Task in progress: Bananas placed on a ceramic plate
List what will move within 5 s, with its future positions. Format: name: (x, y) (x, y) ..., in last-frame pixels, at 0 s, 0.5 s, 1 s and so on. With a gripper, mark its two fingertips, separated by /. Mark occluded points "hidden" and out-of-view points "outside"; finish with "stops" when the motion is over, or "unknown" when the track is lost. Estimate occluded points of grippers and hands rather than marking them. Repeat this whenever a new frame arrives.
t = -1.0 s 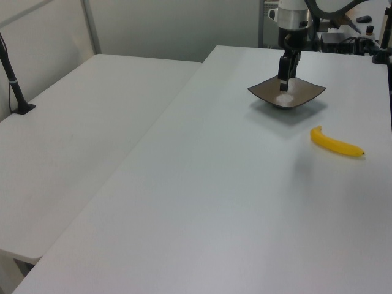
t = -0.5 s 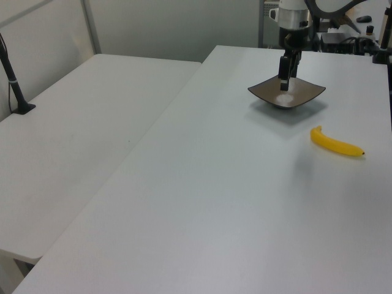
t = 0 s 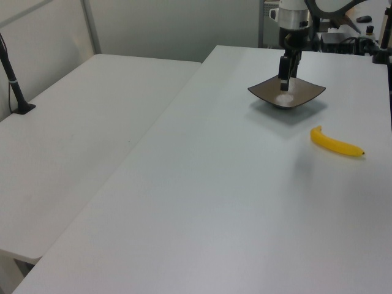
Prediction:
yellow banana: (335, 145) (335, 145) (335, 145) (335, 145) (335, 145) (335, 144) (332, 142) (314, 118) (297, 98) (288, 87) (284, 88)
gripper: (292, 78)/(284, 90) (293, 80)/(286, 92) (307, 97)/(300, 110) (326, 120)/(320, 135) (332, 133)/(320, 148) (333, 144)/(326, 153) (330, 145)/(326, 149) (313, 120)/(308, 124) (295, 94)/(289, 96) (280, 87)/(274, 88) (284, 81)/(273, 83)

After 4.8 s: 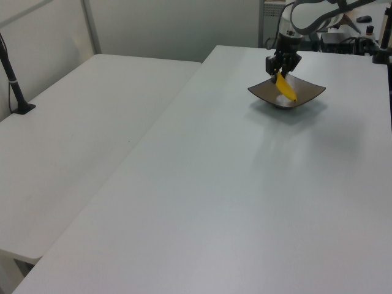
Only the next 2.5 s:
gripper: (280, 82)/(273, 83) (287, 78)/(267, 81) (287, 72)/(272, 79) (296, 65)/(283, 74) (294, 57)/(282, 67) (292, 62)/(280, 73)

